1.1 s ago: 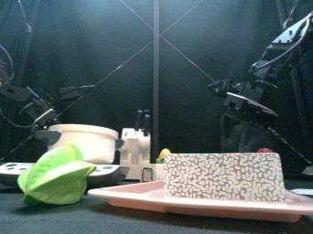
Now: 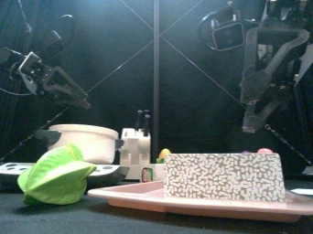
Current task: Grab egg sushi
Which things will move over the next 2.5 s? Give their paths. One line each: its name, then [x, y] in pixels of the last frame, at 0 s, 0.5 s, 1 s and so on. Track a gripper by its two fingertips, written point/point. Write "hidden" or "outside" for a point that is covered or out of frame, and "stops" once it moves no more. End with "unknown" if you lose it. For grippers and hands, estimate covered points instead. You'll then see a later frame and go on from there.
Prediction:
right gripper: [250, 103]/[248, 131] [219, 144]/[217, 156] [218, 155]/[216, 163] [231, 186]/[221, 178] [236, 199]/[226, 188] [236, 198]/[227, 190]

